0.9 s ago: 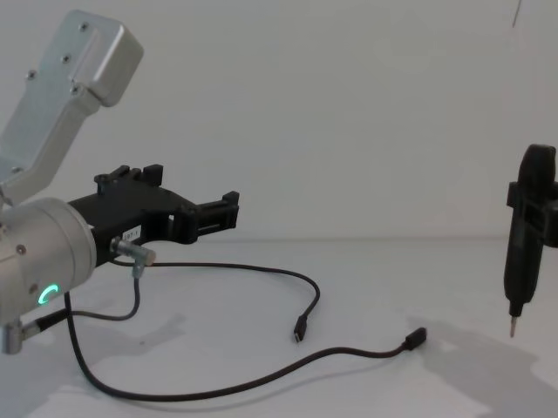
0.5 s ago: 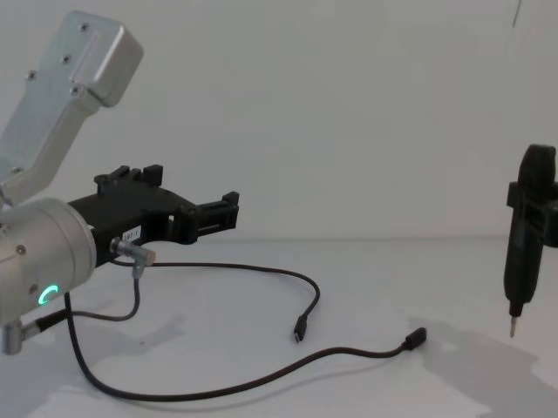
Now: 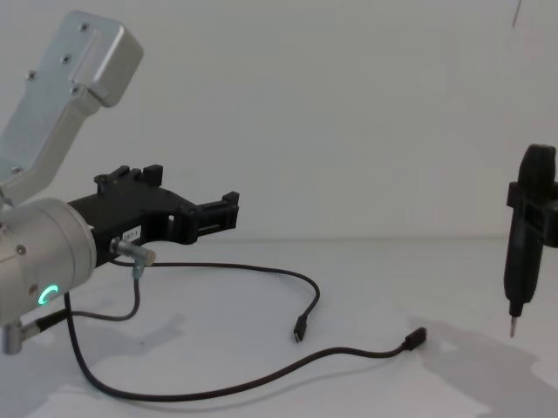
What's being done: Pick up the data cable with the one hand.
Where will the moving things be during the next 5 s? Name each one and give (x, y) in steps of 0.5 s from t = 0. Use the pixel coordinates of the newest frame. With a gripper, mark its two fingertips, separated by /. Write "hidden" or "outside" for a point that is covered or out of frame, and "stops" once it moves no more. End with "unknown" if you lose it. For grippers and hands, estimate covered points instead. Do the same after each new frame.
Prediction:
black data cable: (218, 340) (218, 340) (218, 340) (218, 340) (218, 340) (218, 340) (218, 339) (217, 339) (216, 338) (217, 330) (219, 319)
black test pen: (528, 231) (528, 231) (528, 231) (528, 231) (528, 231) (528, 231) (528, 231) (528, 230) (528, 230) (521, 166) (506, 105)
left gripper: (232, 207)/(154, 176) (244, 210)/(167, 177) (287, 232)/(213, 195) (330, 283)/(258, 245) (359, 312)/(291, 276) (365, 345)/(299, 307) (363, 365)/(307, 329) (351, 363)/(315, 339) (339, 361)/(323, 348) (341, 340)/(329, 331) (344, 312)/(332, 303)
right gripper: (514, 196)/(534, 193) (514, 196)/(534, 193) (514, 196)/(534, 193) (514, 196)/(534, 193) (514, 196)/(534, 193) (514, 196)/(534, 193) (514, 196)/(534, 193) (514, 195)/(534, 192) (514, 194)/(534, 192) (510, 130)/(529, 130) (498, 67)/(516, 70)

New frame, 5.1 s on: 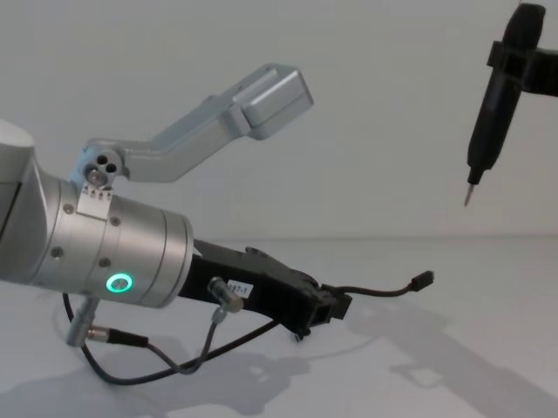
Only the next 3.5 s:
black test pen: (503, 94) (484, 104) (469, 123) (466, 141) (466, 152) (468, 158) (466, 162) (463, 164)
left gripper: (344, 307)/(333, 297) (345, 298)/(334, 289) stops
right gripper: (495, 55)/(514, 58) (477, 64)/(495, 69) (462, 84)/(480, 88) (457, 102)/(476, 105) (457, 114)/(476, 116) (459, 121)/(477, 124) (457, 126)/(476, 128) (454, 127)/(473, 130)

